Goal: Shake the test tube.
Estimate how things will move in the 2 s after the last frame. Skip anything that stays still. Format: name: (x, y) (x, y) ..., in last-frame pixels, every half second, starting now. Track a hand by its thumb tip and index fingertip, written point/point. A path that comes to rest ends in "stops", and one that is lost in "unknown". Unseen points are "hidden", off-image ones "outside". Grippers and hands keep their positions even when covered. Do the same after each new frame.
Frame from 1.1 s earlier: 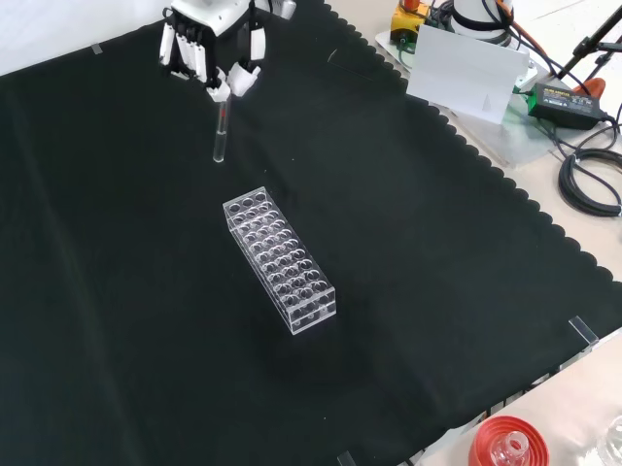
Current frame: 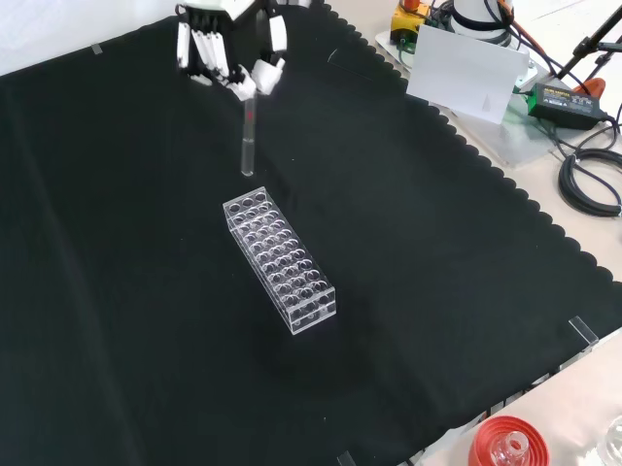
clear test tube: (249, 133) (246, 137) (204, 83) (213, 114) (226, 135)
white five-fingered robot hand: (259, 87)/(247, 93) (257, 94)/(243, 101) (217, 49)/(201, 54) (226, 76)/(212, 83) (239, 96)/(225, 104)

